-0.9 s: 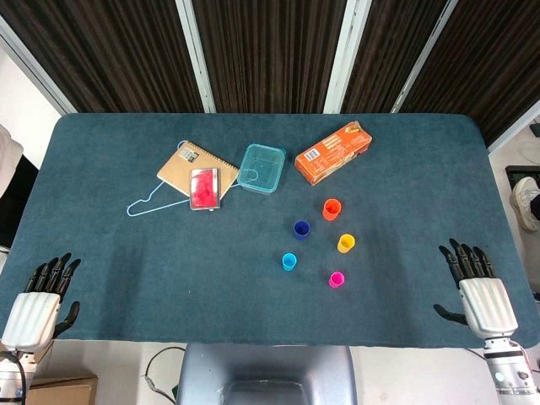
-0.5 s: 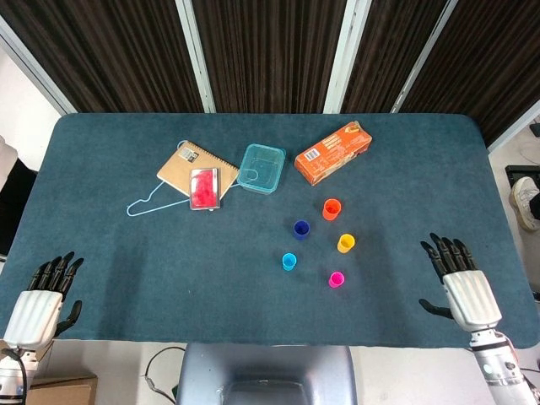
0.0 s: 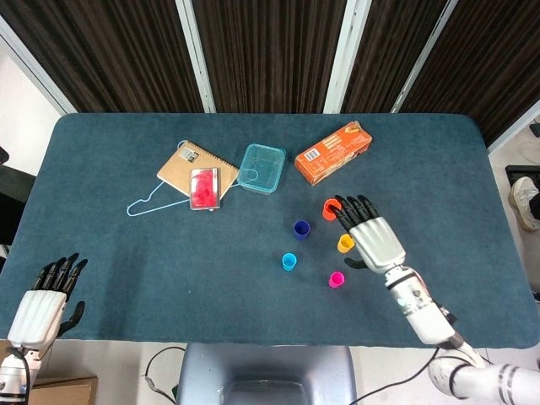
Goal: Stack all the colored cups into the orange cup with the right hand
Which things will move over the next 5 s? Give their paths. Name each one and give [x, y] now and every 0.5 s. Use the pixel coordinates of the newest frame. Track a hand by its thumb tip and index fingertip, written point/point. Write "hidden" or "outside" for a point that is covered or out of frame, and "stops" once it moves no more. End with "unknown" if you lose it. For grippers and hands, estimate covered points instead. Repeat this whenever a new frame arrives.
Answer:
dark blue cup: [301, 230] [301, 230] [303, 227] [321, 211] [332, 205] stops
yellow cup: [346, 243] [346, 243] [346, 243] [346, 243] [346, 243] [346, 243] [346, 243] [347, 244] [344, 228] [337, 205] [332, 207]
left robot hand: [82, 302]/[86, 260] [79, 302]/[84, 260] [78, 302]/[82, 260] [80, 303]/[84, 261] [81, 304]/[86, 262] [82, 305]/[87, 263] [80, 302]/[85, 261] [77, 293]/[83, 252] stops
right robot hand: [345, 260]/[329, 207] [317, 247]/[306, 212] [307, 237]/[299, 211] [323, 220]/[320, 194] [335, 217]/[332, 190] [339, 245]/[325, 209] [348, 256]/[334, 223] [350, 253]/[343, 227] [344, 236]/[343, 212] [337, 214]/[337, 186] [328, 225]/[322, 186]

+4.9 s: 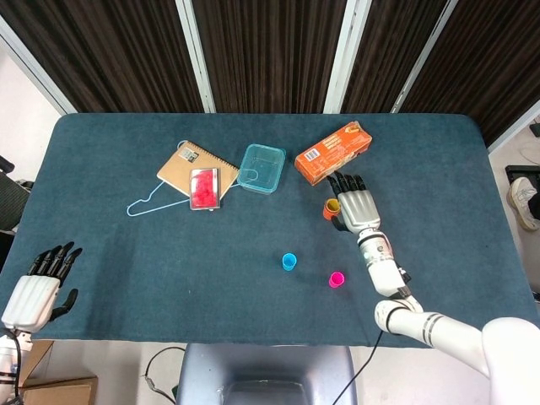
light blue cup: [289, 262] [289, 262] [289, 262] [311, 226] [328, 203] [334, 204] [333, 206] [333, 206] [333, 206] [333, 206] hidden
pink cup: [337, 279] hidden hidden hidden [337, 279] [337, 279] [337, 279] [337, 279] [338, 278] [334, 239] [327, 205]
right robot hand: [332, 218]/[327, 177] [310, 254]/[298, 220] [294, 271]/[282, 248] [313, 235]/[308, 212] [328, 212]/[328, 188] [333, 216]/[330, 188] [333, 253]/[320, 220] [339, 292]/[322, 265] [340, 286]/[330, 263] [334, 246]/[330, 225] [327, 213]/[326, 191]

